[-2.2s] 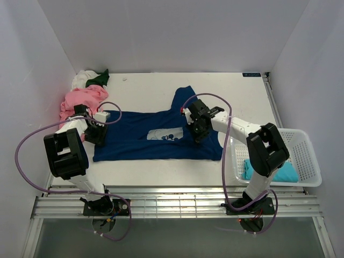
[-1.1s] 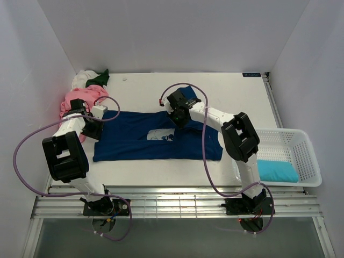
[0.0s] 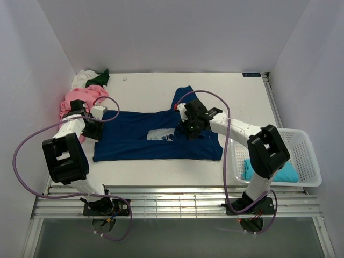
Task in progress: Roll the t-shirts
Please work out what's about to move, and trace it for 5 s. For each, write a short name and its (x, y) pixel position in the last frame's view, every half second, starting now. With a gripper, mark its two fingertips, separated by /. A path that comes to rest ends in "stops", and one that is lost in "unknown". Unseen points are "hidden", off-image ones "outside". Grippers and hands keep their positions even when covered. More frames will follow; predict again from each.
robot's left gripper: (94, 137)/(101, 139) (94, 139)/(101, 141) (93, 138)/(100, 141) (92, 137)/(99, 139) (92, 141)/(100, 144) (93, 133)/(101, 134) (98, 135)/(105, 136) (96, 134)/(104, 135) (96, 134)/(103, 135) (95, 113)/(104, 115) (97, 103)/(106, 103)
robot's right gripper: (187, 138)/(187, 138) (184, 135)/(184, 135) (182, 122)/(182, 122) (185, 117)/(185, 117) (202, 130)/(207, 127) (211, 133)/(216, 132) (213, 119)/(219, 118) (213, 117)/(214, 117) (215, 116)/(216, 116) (208, 96)/(214, 97) (196, 92)/(205, 95)

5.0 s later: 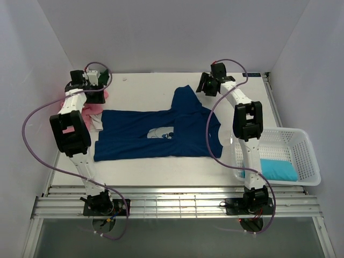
navy blue t-shirt: (161, 132) (161, 132) (161, 132) (161, 132) (160, 132) (160, 136) (160, 139) stops
robot's left gripper: (96, 101)/(105, 102) (100, 105)/(109, 105) (102, 110)/(109, 110) (106, 111)/(106, 111) (103, 108)/(103, 108) (101, 118)/(101, 118) (102, 129)/(102, 129) stops
robot's right gripper: (196, 92)/(205, 95) (188, 96)/(193, 97) (188, 99)/(188, 99) (189, 100)/(189, 100) (192, 104)/(192, 104) (200, 114)/(200, 114) (202, 132)/(202, 132) (201, 130)/(208, 130) (186, 110)/(194, 108) (190, 123)/(190, 123) (188, 125)/(188, 125)

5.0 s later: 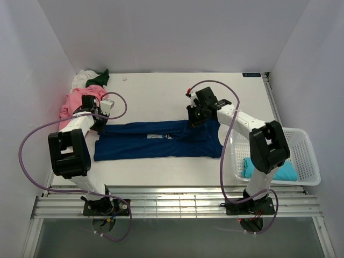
robot's left gripper: (102, 130)/(102, 130) (102, 130)/(102, 130) (102, 129)/(102, 129) (103, 129)/(103, 129) (103, 129)/(103, 129) (103, 129)/(103, 129) (106, 106)/(115, 112) (184, 150)/(183, 159) (192, 154)/(190, 160) (190, 149)/(188, 153) (187, 152)/(187, 152)
robot's right gripper: (188, 126)/(188, 126) (190, 148)/(193, 147) (192, 128)/(201, 126) (201, 129)/(210, 129) (209, 142)/(209, 142) (209, 145)/(213, 145) (208, 142)/(214, 142) (207, 141)/(211, 140) stops

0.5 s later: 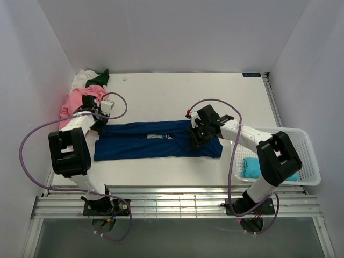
robot's left gripper: (102, 130)/(102, 130) (102, 129)/(102, 129) (103, 129)/(103, 129) (103, 129)/(103, 129) (103, 129)/(103, 129) (106, 106)/(115, 112) (184, 150)/(183, 159) (192, 154)/(190, 160) (190, 149)/(188, 153) (187, 152)/(187, 152) (181, 147)/(181, 147)
robot's right gripper: (190, 148)/(193, 147) (192, 128)/(201, 126) (201, 129)/(210, 129) (209, 142)/(209, 142) (209, 145)/(213, 145) (208, 142)/(214, 142) (207, 141)/(211, 140) (208, 143)/(211, 143) stops

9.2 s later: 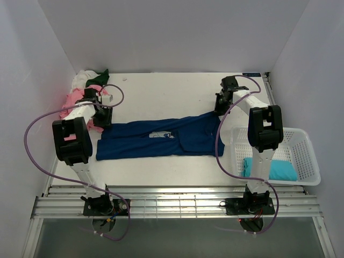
robot's left gripper: (105, 127)/(111, 128) (102, 128)/(108, 129) (107, 125)/(107, 125) (105, 120)/(105, 120) (104, 123)/(104, 123) (102, 127)/(102, 127) (99, 131)/(99, 131) (99, 133)/(99, 133) (92, 127)/(99, 127) (99, 125)/(107, 124) (106, 138)/(114, 138)
robot's right gripper: (215, 116)/(215, 116) (215, 116)/(215, 116) (215, 115)/(215, 115) (213, 111)/(217, 112) (212, 109)/(217, 110) (207, 137)/(210, 137) (211, 140)/(212, 140) (207, 136)/(209, 136) (208, 140)/(208, 140) (206, 103)/(206, 103) (203, 107)/(207, 109)

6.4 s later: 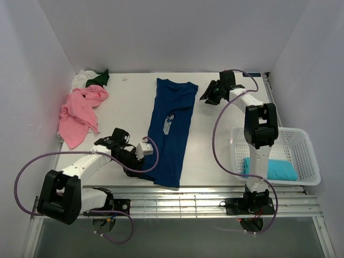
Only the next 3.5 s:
robot's left gripper: (140, 171)/(142, 176) (136, 169)/(138, 176) (137, 163)/(138, 171) (144, 165)/(142, 175) (152, 181)/(147, 190) (152, 178)/(148, 187) (152, 179)/(149, 185) (153, 178)/(153, 178)
robot's right gripper: (200, 99)/(205, 102) (183, 155)/(189, 155) (180, 159)/(180, 159) (192, 160)/(193, 160) (192, 157)/(198, 153) (189, 187)/(188, 177) (187, 185)/(186, 182) (186, 179)/(186, 179)

